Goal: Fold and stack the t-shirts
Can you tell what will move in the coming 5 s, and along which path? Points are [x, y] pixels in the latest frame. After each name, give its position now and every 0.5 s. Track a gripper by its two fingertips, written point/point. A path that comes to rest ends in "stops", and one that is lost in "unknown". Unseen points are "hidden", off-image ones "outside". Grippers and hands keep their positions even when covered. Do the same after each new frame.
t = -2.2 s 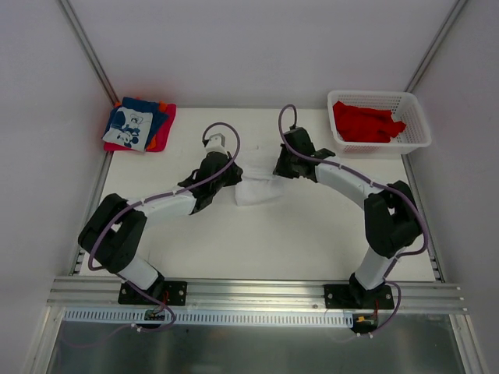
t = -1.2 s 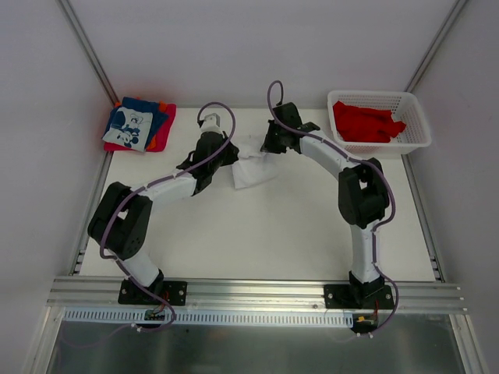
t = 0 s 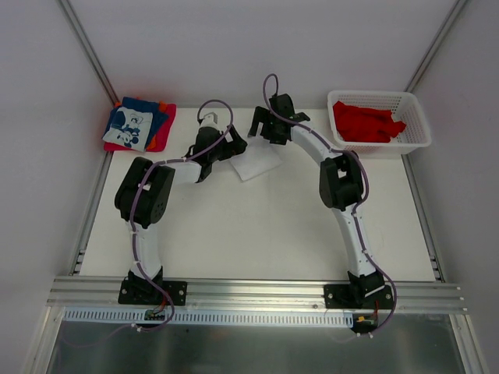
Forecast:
folded white t-shirt: [250, 155] [250, 155] [250, 155] [250, 155] [250, 155] [252, 152] [256, 149] [269, 173] [283, 223] [278, 238] [277, 238]
robot's left gripper: [226, 149]/[246, 143] [221, 135]/[242, 130] [216, 178]/[238, 175] [208, 192]/[229, 189] [208, 197]/[230, 193] [212, 200]/[235, 199] [221, 209]/[244, 210] [222, 207]/[245, 208] [221, 206]/[245, 207] [220, 204]/[244, 205] [251, 202]/[255, 204]
robot's right gripper: [250, 135]/[271, 141] [252, 129]/[276, 133] [262, 135]/[262, 135] [251, 135]/[251, 135] [249, 140]/[249, 140] [247, 145]/[247, 145] [256, 139]/[256, 139] [268, 165]/[270, 166] [260, 207]/[281, 213] [241, 213]/[266, 216] [295, 190]/[295, 190]

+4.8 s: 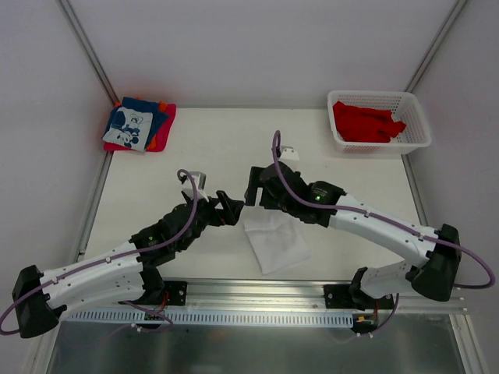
robot's left gripper: [219, 199]/[243, 201] [279, 205]/[279, 205] [298, 216]/[298, 216] [278, 211]/[279, 211] [272, 219]/[273, 219] [273, 215]/[274, 215] [279, 177]/[279, 177] [242, 169]/[261, 173] [210, 186]/[238, 189] stops
robot's right gripper: [247, 194]/[273, 196] [323, 204]/[323, 204] [344, 211]/[344, 211] [342, 211]/[342, 211] [345, 211]/[345, 211] [338, 212]/[338, 212] [333, 211]/[333, 211] [289, 203]/[316, 206] [281, 200]/[308, 202] [286, 209]/[313, 212] [298, 213]/[301, 213]

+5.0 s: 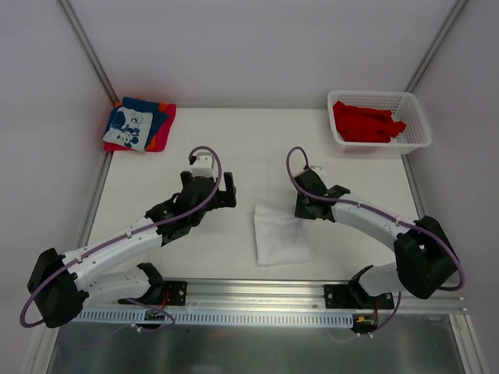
folded white t-shirt: [281, 235] [282, 235] [287, 230] [296, 224] [305, 223] [310, 224] [310, 224] [310, 224] [310, 224] [309, 220] [309, 216]
robot's left gripper: [207, 187]/[235, 188] [207, 188]/[235, 190] [208, 192]/[236, 194] [209, 193]/[237, 196] [208, 194]/[236, 197] [208, 194]/[236, 197] [208, 194]/[236, 196] [203, 196]/[231, 198] stops
robot's right gripper: [298, 213]/[301, 213] [300, 212]/[300, 212] [302, 207]/[302, 207] [310, 204]/[310, 204] [339, 218]/[339, 218] [338, 228]/[344, 231] [341, 214]/[367, 230] [331, 232]/[356, 247] [326, 234]/[349, 249] [326, 229]/[343, 240] [327, 226]/[328, 227]

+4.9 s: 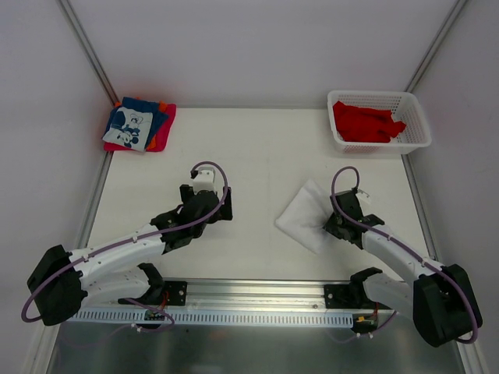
folded white t-shirt: [309, 217] [308, 216] [310, 215] [311, 217] [312, 219] [300, 209] [269, 185] [246, 170] [235, 170] [257, 187] [259, 192]
robot's left gripper: [202, 200]/[229, 202] [202, 199]/[229, 202] [236, 196]/[258, 199] [283, 192]/[289, 184] [302, 208]/[318, 212] [285, 211]/[304, 218] [243, 192]/[265, 201] [215, 207]/[237, 213] [209, 215]/[232, 219] [211, 212]/[236, 215] [217, 201]/[243, 207]
robot's right gripper: [327, 226]/[330, 228] [327, 226]/[329, 227] [332, 219]/[333, 220] [334, 221]/[335, 222] [335, 220]/[337, 221] [336, 216]/[337, 217] [300, 167]/[302, 168] [229, 146]/[230, 146] [221, 139]/[222, 139] [281, 197]/[282, 198] [274, 199]/[297, 204]

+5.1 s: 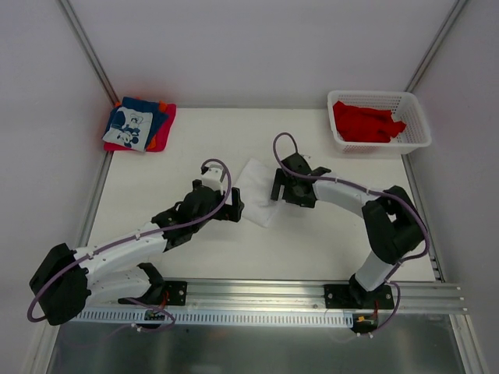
folded white t-shirt: [259, 192] [259, 192] [259, 192] [259, 192] [269, 195] [280, 201] [282, 202] [282, 202] [282, 202] [284, 201] [288, 199]
robot's left gripper: [217, 198]/[243, 204] [219, 176]/[238, 184] [210, 171]/[227, 172] [212, 189]/[230, 186] [245, 206]/[263, 208] [274, 229]/[294, 233] [249, 221]/[272, 221] [240, 223]/[261, 215] [262, 213]/[279, 201] [265, 213]/[282, 201] [271, 211]/[282, 201]
robot's right gripper: [276, 199]/[300, 204] [292, 190]/[319, 196] [313, 202]/[341, 209] [325, 206]/[353, 215] [332, 211]/[361, 221] [337, 215]/[365, 226] stops

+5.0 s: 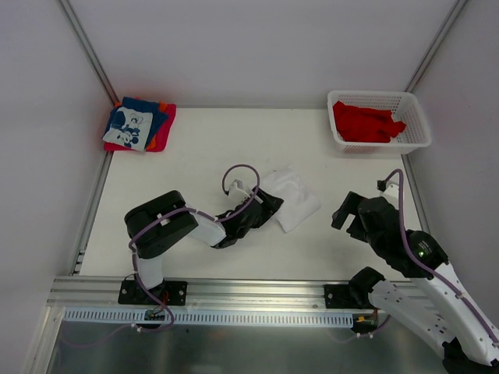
folded white t-shirt: [288, 199] [289, 199] [282, 200] [269, 201] [249, 199] [225, 179] [201, 158] [185, 128] [166, 122] [142, 115] [141, 121]
robot's left gripper: [271, 211]/[282, 201] [274, 211]/[274, 210] [270, 213]/[271, 213] [257, 205]/[258, 205] [232, 194]/[234, 195] [222, 167]/[223, 167] [197, 146]/[198, 146] [182, 110]/[183, 111] [164, 109]/[165, 110] [123, 101]/[124, 102] [104, 110]/[130, 115]
robot's right gripper: [336, 214]/[364, 225] [336, 216]/[364, 227] [335, 216]/[364, 226] [330, 211]/[358, 222] [328, 211]/[356, 220] [325, 206]/[354, 215] [320, 195]/[349, 201] [306, 189]/[334, 193] [301, 185]/[328, 190] [293, 191]/[318, 196] [293, 190]/[318, 195]

